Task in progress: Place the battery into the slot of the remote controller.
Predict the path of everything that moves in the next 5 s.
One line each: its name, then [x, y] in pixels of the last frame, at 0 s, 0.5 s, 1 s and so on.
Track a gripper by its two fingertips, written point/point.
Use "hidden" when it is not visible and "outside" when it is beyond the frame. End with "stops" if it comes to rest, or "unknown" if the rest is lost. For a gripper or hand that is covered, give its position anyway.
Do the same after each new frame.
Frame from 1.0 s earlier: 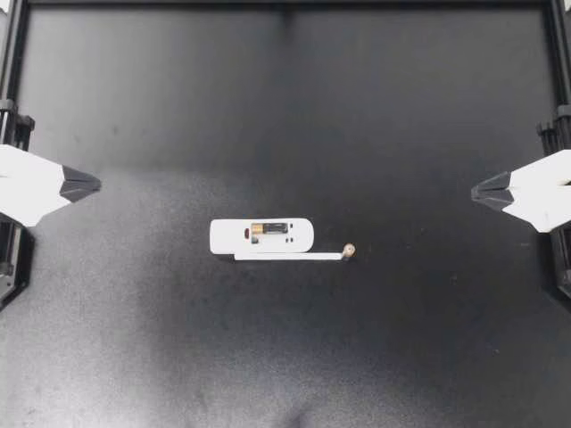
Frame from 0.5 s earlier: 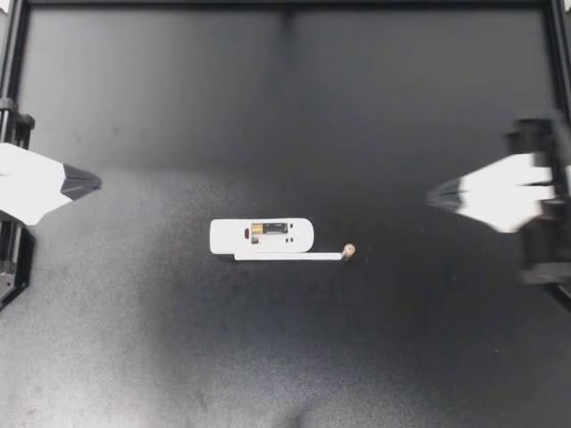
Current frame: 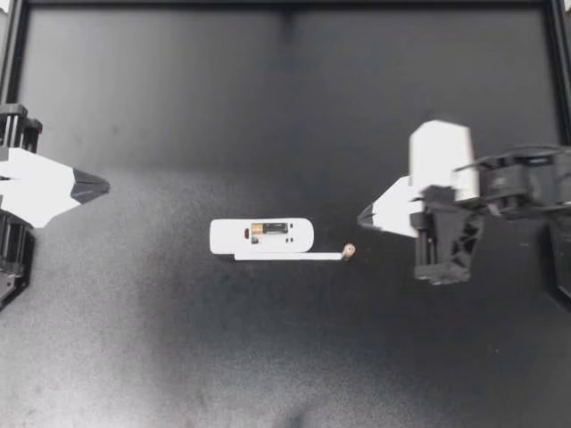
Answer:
black and copper battery: [348, 252] [348, 252] [348, 252] [348, 252] [348, 252] [348, 252] [320, 239] [298, 230] [285, 230] [281, 231] [277, 235]
robot's left gripper: [85, 183]/[85, 183] [88, 186]/[88, 186] [89, 188]/[89, 188] [90, 188]/[90, 188] [90, 189]/[90, 189] [90, 188]/[90, 188] [155, 199]/[155, 199] [207, 209]/[207, 209] [217, 218]/[217, 218] [220, 221]/[220, 221] [220, 221]/[220, 221]
robot's right gripper: [370, 220]/[370, 220] [361, 252]/[363, 214] [357, 261]/[359, 222] [355, 265]/[357, 227] [353, 263]/[355, 235] [354, 256]/[355, 243] [331, 244]/[331, 231] [314, 232]/[315, 219] [301, 232]/[302, 219] [294, 233]/[296, 221] [291, 237]/[292, 225]

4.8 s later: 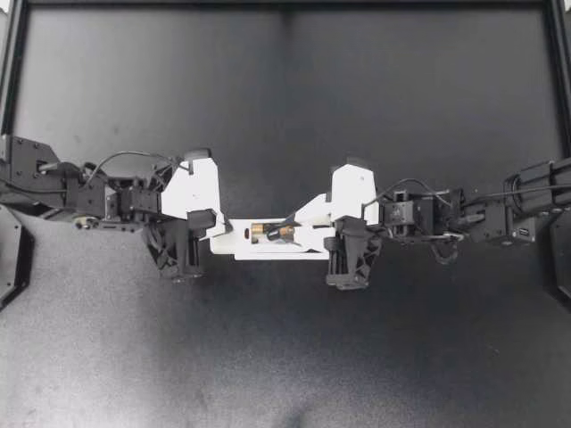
black and copper battery: [280, 233] [272, 237] stops
robot's left gripper: [220, 221]/[220, 221] [220, 222]/[220, 222] [220, 221]/[220, 221] [220, 221]/[220, 221] [220, 222]/[220, 222] [221, 222]/[221, 222] [220, 222]/[220, 222] [220, 222]/[220, 222] [220, 222]/[220, 222] [241, 218]/[241, 218] [267, 229]/[267, 229]
robot's right gripper: [293, 236]/[294, 223] [287, 241]/[288, 228] [287, 243]/[287, 230] [281, 249]/[285, 217] [298, 226]/[310, 219] [309, 228]/[310, 228] [302, 233]/[303, 233] [296, 234]/[297, 234] [298, 237]/[299, 237] [314, 219]/[314, 218] [331, 206]/[332, 206]

